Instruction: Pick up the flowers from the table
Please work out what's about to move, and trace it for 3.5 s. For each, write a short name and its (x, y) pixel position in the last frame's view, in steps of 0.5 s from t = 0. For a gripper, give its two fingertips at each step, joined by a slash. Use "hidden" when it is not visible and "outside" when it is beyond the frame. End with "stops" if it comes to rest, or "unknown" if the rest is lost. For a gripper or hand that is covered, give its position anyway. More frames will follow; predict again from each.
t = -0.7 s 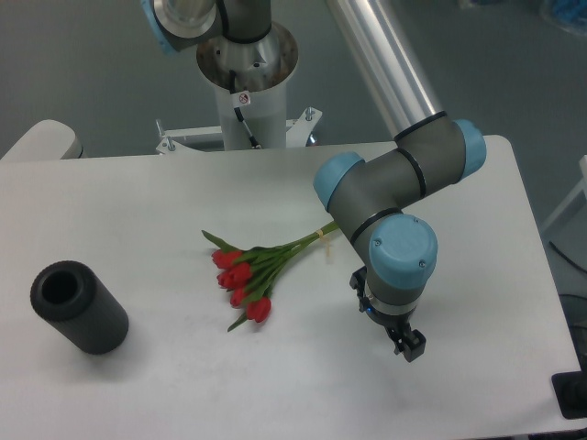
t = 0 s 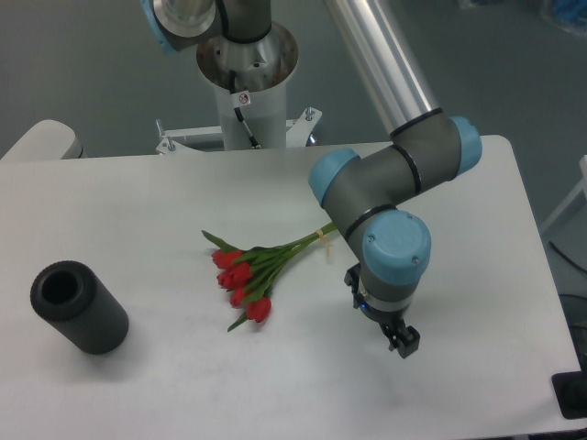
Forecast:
bunch of red tulips: (273, 260) (273, 260) (273, 260) (272, 259) (279, 260) (309, 272) (336, 290) (360, 315)
gripper: (395, 346)/(363, 303) (360, 306)/(330, 265) (318, 267)/(293, 228) (290, 270)/(266, 237) (281, 259)/(275, 252) (311, 270)/(311, 270) (346, 285)/(346, 285) (369, 311)/(369, 311)

